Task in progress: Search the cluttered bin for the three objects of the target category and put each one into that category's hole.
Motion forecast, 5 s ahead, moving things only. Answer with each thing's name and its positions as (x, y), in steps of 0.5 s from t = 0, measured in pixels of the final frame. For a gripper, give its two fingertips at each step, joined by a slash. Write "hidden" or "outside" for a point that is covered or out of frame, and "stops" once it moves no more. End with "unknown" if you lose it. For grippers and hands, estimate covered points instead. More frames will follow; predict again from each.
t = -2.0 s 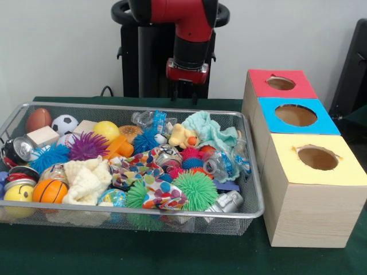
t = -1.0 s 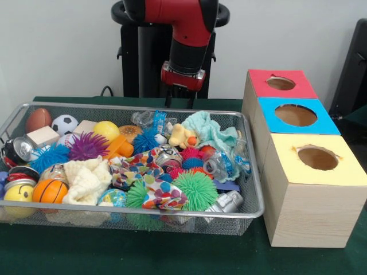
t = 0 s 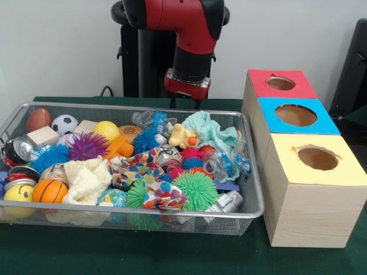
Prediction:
yellow plush duck: (183, 136) (183, 136) (183, 136) (183, 136) (183, 136) (183, 136) (183, 136) (183, 136) (183, 136) (182, 146) (189, 151)
gripper: (188, 120)/(173, 116) (186, 102)/(170, 98) (189, 92)/(172, 87) (193, 96)/(176, 91) (189, 107)/(172, 102) (187, 109)/(170, 104) (187, 109)/(170, 104) (192, 108)/(175, 103) (190, 121)/(173, 116) (183, 142)/(165, 136) (196, 155)/(177, 150)

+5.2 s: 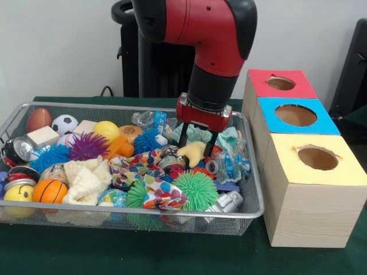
yellow plush duck: (193, 152) (186, 153) (181, 153) (181, 153) (184, 147) (189, 126) (199, 92) (223, 66) (248, 54) (253, 43) (250, 26)
gripper: (200, 156)/(181, 150) (192, 156)/(173, 151) (176, 154)/(173, 153) (175, 154)/(175, 154) (180, 147)/(179, 147) (184, 118)/(184, 118) (191, 84)/(191, 84) (228, 62)/(228, 62) (251, 52)/(251, 52) (249, 41)/(249, 41) (247, 25)/(247, 25)

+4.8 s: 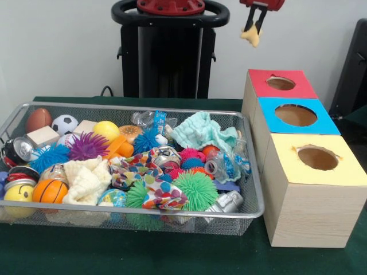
yellow plush duck: (251, 34) (248, 21) (243, 27) (234, 46) (236, 64) (271, 66) (314, 71) (317, 75) (307, 79) (302, 85) (299, 94)
gripper: (249, 34)/(248, 34) (244, 19)/(243, 19) (243, 27)/(243, 27) (229, 46)/(229, 46) (234, 64)/(234, 64) (275, 66)/(275, 66) (313, 72)/(313, 72) (314, 75)/(314, 75) (302, 78)/(302, 78) (299, 87)/(298, 87) (300, 97)/(300, 96)

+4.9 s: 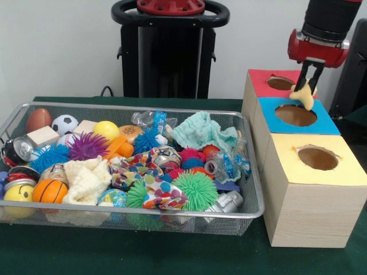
yellow plush duck: (303, 94) (283, 93) (251, 80) (250, 66) (256, 56) (248, 45) (240, 40) (237, 45) (243, 53) (249, 58) (256, 59)
gripper: (300, 96)/(300, 96) (285, 96)/(285, 96) (244, 82)/(244, 82) (245, 64)/(245, 64) (256, 56)/(255, 56) (246, 45)/(245, 45) (235, 38)/(235, 38) (233, 45)/(232, 45) (239, 53)/(239, 52) (247, 59)/(247, 59) (251, 59)/(251, 59)

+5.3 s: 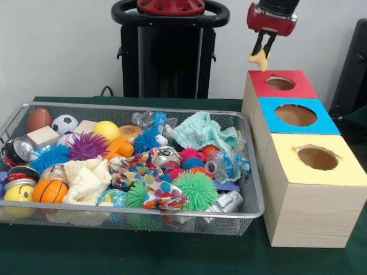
yellow plush duck: (259, 58) (266, 62) (270, 69) (276, 76) (280, 80) stops
gripper: (256, 58)/(256, 58) (264, 61)/(264, 61) (268, 69)/(268, 69) (273, 77)/(273, 77) (280, 81)/(279, 81) (277, 83)/(277, 83) (274, 84)/(273, 84) (274, 84)/(273, 84) (274, 85)/(274, 85) (283, 89)/(266, 85) (283, 89)/(266, 85)

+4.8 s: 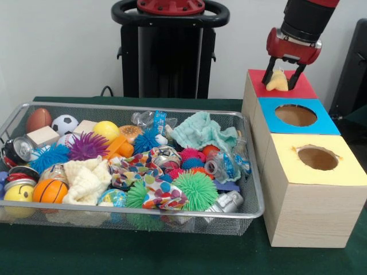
gripper: (283, 89)/(266, 85) (283, 89)/(266, 85) (296, 77)/(278, 73) (304, 70)/(285, 67) (320, 51)/(300, 47) (323, 48)/(303, 44) (311, 46)/(310, 46) (298, 48)/(298, 48) (285, 51)/(285, 51) stops

